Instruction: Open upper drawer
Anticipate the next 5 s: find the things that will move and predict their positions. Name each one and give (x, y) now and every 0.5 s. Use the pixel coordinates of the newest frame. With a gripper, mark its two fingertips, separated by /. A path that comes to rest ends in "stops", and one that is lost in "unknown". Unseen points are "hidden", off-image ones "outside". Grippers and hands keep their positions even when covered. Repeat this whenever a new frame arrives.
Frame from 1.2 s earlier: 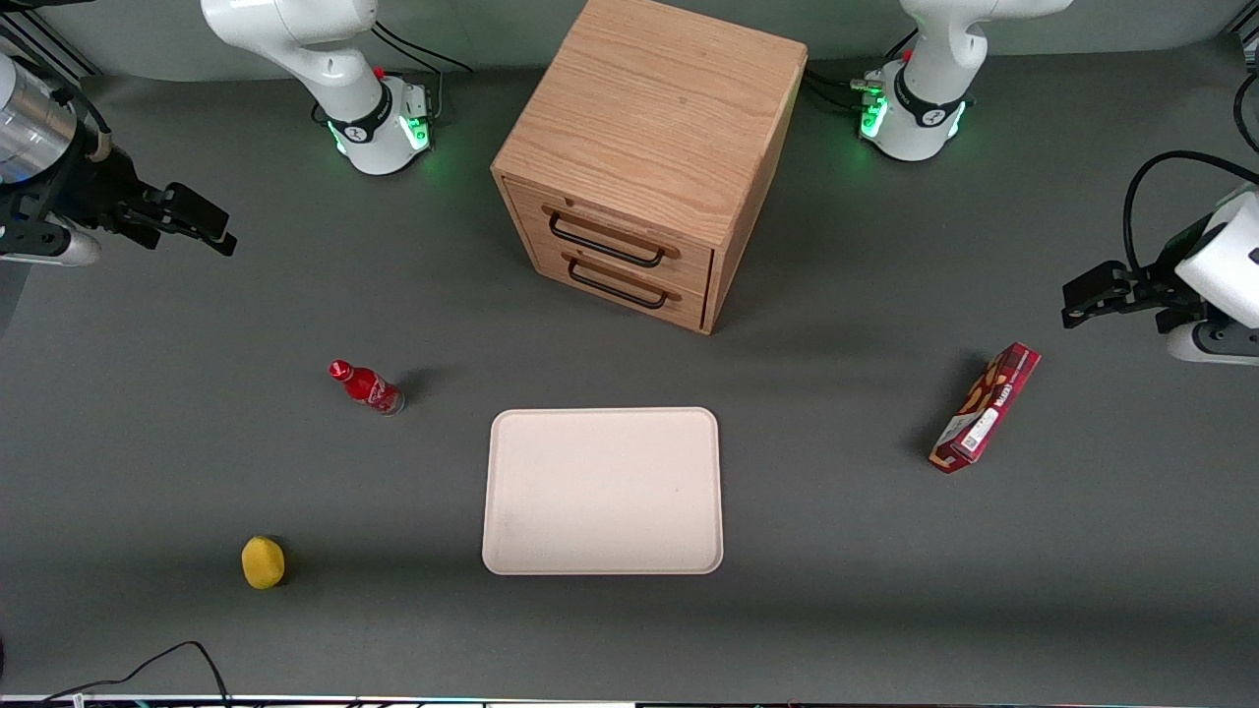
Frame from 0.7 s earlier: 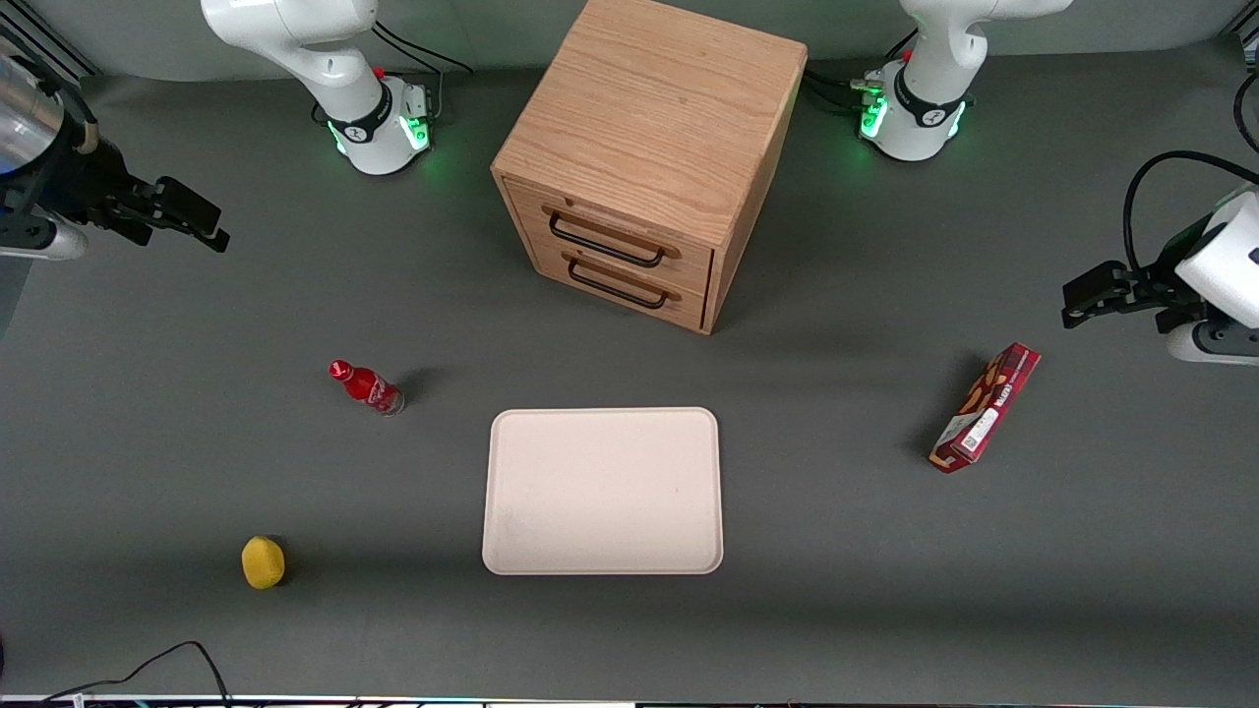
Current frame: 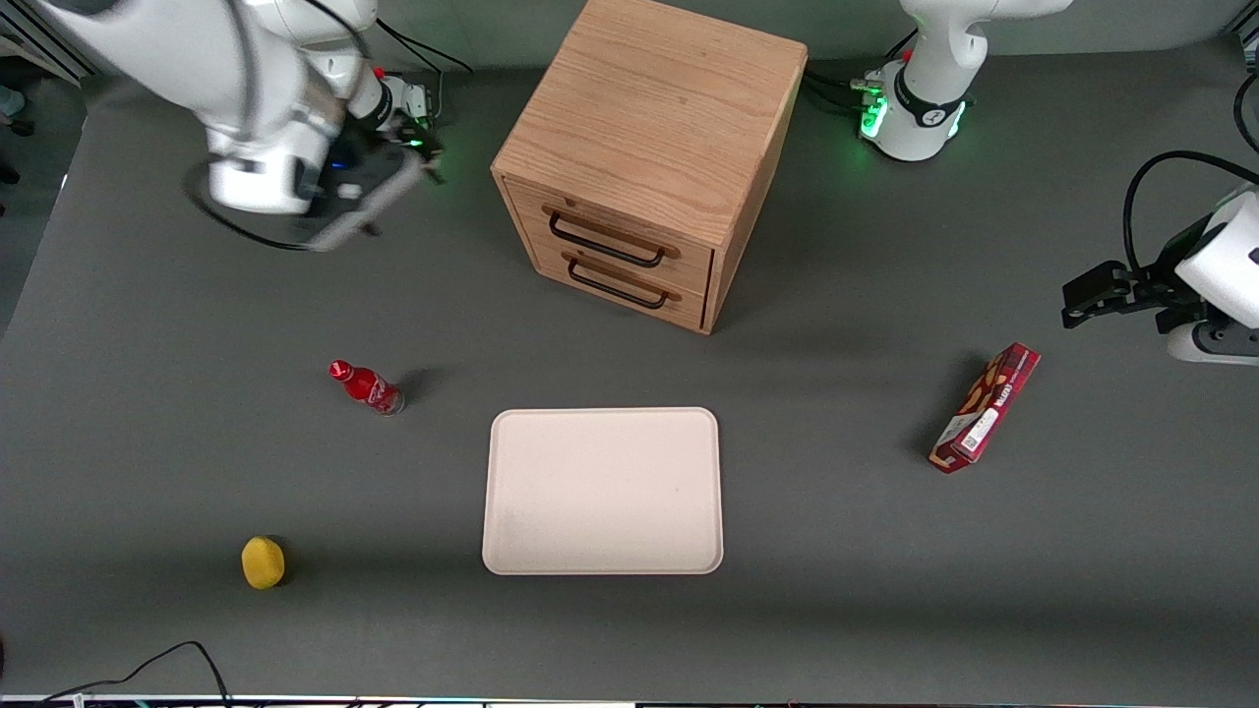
upper wooden drawer with black handle: (637, 165) (637, 165) (637, 165) (637, 165) (637, 165) (623, 198) (601, 246) (583, 284) (572, 310) stops
gripper: (369, 228)/(430, 182) (521, 254)/(563, 200) (563, 297)/(599, 245) (576, 294)/(610, 242) (579, 300)/(612, 250) (561, 345)/(597, 295) (541, 392)/(579, 343) (505, 442)/(544, 392) (481, 473)/(520, 423) (451, 454)/(494, 397) (326, 303)/(404, 264)

